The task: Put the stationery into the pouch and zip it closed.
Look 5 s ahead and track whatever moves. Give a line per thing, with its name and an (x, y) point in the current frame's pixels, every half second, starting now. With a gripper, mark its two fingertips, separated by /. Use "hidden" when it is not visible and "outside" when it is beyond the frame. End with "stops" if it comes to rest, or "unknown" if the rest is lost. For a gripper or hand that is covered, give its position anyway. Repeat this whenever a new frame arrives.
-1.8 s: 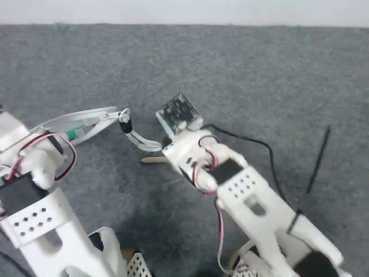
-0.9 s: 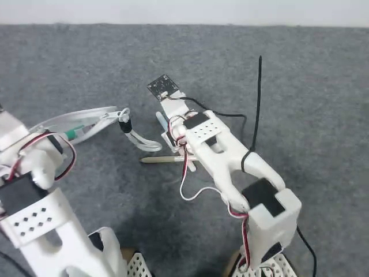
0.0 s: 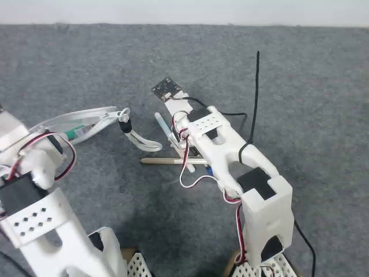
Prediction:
translucent zipper pouch: (75, 127) (75, 127) (75, 127) (88, 125) (101, 123) (104, 122) (104, 122) (104, 122) (104, 125) (104, 126) (104, 123)
blue marker: (193, 148) (201, 152) (210, 148) (197, 149) (184, 150) (165, 138) (146, 123) (126, 107) (119, 106) (113, 107) (111, 116)
beige pen: (178, 160) (178, 160) (178, 170) (178, 170) (178, 170) (178, 170) (178, 170) (178, 170) hidden hidden hidden
left gripper: (42, 133)/(46, 134) (42, 133)/(46, 134) (42, 133)/(46, 134) (54, 128)/(59, 129) (67, 123)/(71, 124) stops
right gripper: (183, 139)/(189, 135) (191, 138)/(197, 135) (198, 129)/(204, 126) (183, 129)/(191, 124) (168, 129)/(178, 123) (152, 120)/(165, 113) (136, 108)/(151, 100) (119, 96)/(137, 88) (112, 93)/(128, 86) (105, 94)/(119, 87) (102, 112)/(113, 101)

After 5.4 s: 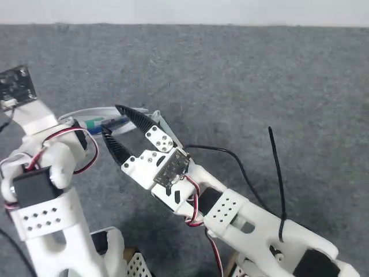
translucent zipper pouch: (104, 122) (90, 124) (74, 126) (62, 129) (59, 129) (59, 129) (59, 129) (59, 129) (68, 125) (97, 119) (111, 117)
blue marker: (110, 125) (92, 129) (73, 135) (61, 139) (58, 140) (58, 140) (58, 140) (58, 140) (67, 134) (96, 126) (110, 122)
pastel blue and pink pen: (176, 141) (176, 141) (176, 141) hidden (176, 141) (176, 141) (178, 143) (182, 145) (186, 143) (193, 130) (193, 114)
left gripper: (69, 122)/(74, 123) (56, 126)/(60, 127) (41, 130)/(45, 131) (30, 134)/(34, 136) (27, 135)/(32, 136) (27, 135)/(31, 136) (27, 135)/(31, 136) (27, 135)/(31, 136) (36, 129)/(40, 130) (63, 119)/(67, 120) (77, 115)/(81, 116)
right gripper: (102, 126)/(115, 105) (113, 135)/(127, 116) (125, 142)/(140, 124) (142, 136)/(160, 120) (153, 135)/(173, 121) (160, 136)/(177, 123) (166, 134)/(175, 128) (170, 134)/(176, 129) (172, 128)/(178, 124) (179, 111)/(186, 107) (181, 96)/(191, 92)

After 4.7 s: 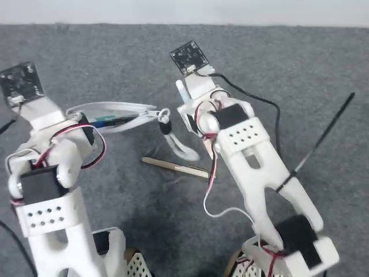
translucent zipper pouch: (111, 117) (111, 117) (111, 117) (111, 117) (111, 117) (111, 117) (112, 118) (112, 118) (111, 117) (94, 118) (74, 122)
pastel blue and pink pen: (197, 122) (191, 109) (172, 110) (149, 107) (137, 94) (129, 93) (126, 109) (125, 119) (118, 120) (100, 120) hidden
left gripper: (77, 115)/(81, 116) (77, 115)/(81, 116) (77, 115)/(81, 116) (77, 115)/(81, 116) (77, 115)/(81, 116) (77, 115)/(81, 116) (77, 115)/(81, 116) (77, 115)/(81, 116) (77, 115)/(81, 116) (60, 119)/(65, 120) (42, 126)/(46, 127)
right gripper: (183, 103)/(191, 99) (180, 92)/(190, 88) (162, 95)/(175, 90) (141, 96)/(155, 90) (130, 85)/(145, 78) (121, 88)/(136, 80) (116, 108)/(129, 98) (114, 127)/(129, 106) (121, 132)/(138, 110) (132, 146)/(145, 124) (140, 159)/(156, 145)

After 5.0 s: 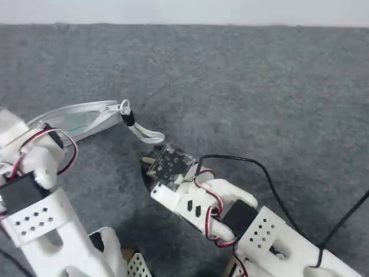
translucent zipper pouch: (74, 122) (55, 128) (49, 130) (49, 130) (49, 130) (53, 128) (57, 126) (77, 123) (119, 118) stops
beige pen: (179, 168) (179, 168) hidden hidden hidden hidden hidden (199, 157) (201, 132) (195, 121) (190, 111)
left gripper: (42, 126)/(46, 127) (20, 135)/(25, 136) (14, 139)/(18, 140) (14, 139)/(18, 140) (14, 139)/(18, 140) (18, 136)/(23, 137) (23, 132)/(27, 133) (42, 125)/(47, 126) (84, 113)/(89, 114) stops
right gripper: (140, 159)/(156, 145) (145, 181)/(158, 158) (152, 179)/(164, 156) (157, 175)/(165, 158) (162, 167)/(166, 162) (171, 161)/(175, 156) (180, 154)/(185, 150) (189, 140)/(194, 137) (198, 114)/(204, 113) (192, 96)/(201, 96) (187, 79)/(199, 79)

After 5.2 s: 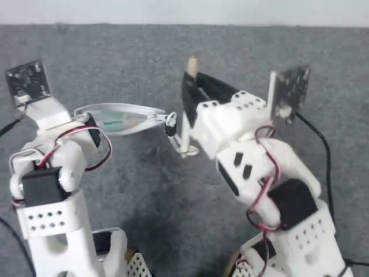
beige pen: (188, 107) (159, 91) (142, 85) (131, 95) (127, 102) hidden hidden hidden hidden hidden hidden
right gripper: (185, 72)/(198, 73) (149, 61)/(163, 58) (128, 58)/(141, 54) (116, 78)/(128, 73) (112, 95)/(124, 86) (116, 111)/(131, 93) (121, 124)/(138, 102) (132, 140)/(148, 117) (145, 141)/(162, 121) (156, 134)/(174, 118) (156, 129)/(172, 117)

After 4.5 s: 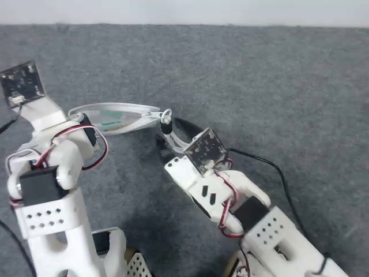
translucent zipper pouch: (115, 119) (115, 119) (115, 119) (118, 121) (121, 124) (142, 133) (175, 146) (198, 151) (205, 142) (212, 134) (216, 132)
left gripper: (79, 116)/(84, 117) (79, 116)/(84, 117) (79, 116)/(84, 117) (74, 109)/(91, 108) (69, 101)/(98, 99) (91, 103)/(127, 107) (129, 110)/(171, 125) (151, 118)/(193, 144) (148, 128)/(182, 162) (157, 135)/(189, 169) (175, 133)/(208, 171)
right gripper: (156, 134)/(174, 118) (156, 129)/(172, 117) (156, 123)/(170, 116) (154, 152)/(165, 142) (151, 181)/(161, 168) (156, 194)/(165, 180) (166, 196)/(174, 183) (178, 189)/(188, 176) (196, 168)/(209, 157) (207, 153)/(222, 145) (215, 148)/(231, 140)

